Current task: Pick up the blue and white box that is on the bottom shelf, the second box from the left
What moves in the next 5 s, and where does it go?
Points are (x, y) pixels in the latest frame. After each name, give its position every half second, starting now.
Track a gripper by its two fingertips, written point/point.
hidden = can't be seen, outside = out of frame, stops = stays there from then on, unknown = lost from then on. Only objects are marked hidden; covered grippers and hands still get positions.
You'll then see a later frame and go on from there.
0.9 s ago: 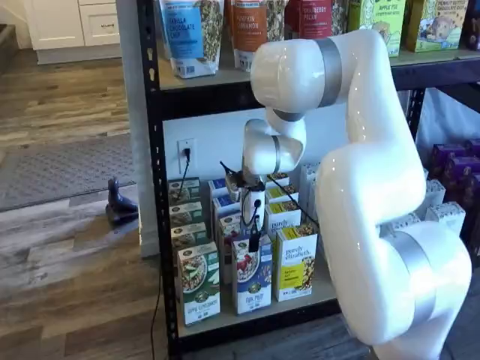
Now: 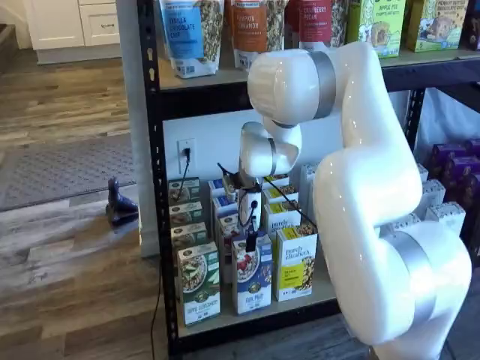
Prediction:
gripper: (251, 251)/(247, 237) (254, 254)/(250, 238) (254, 255)/(250, 240) (252, 260)/(248, 245) (252, 264)/(248, 249) (251, 267)/(247, 252) (250, 268)/(247, 256) (250, 268)/(247, 259) stops

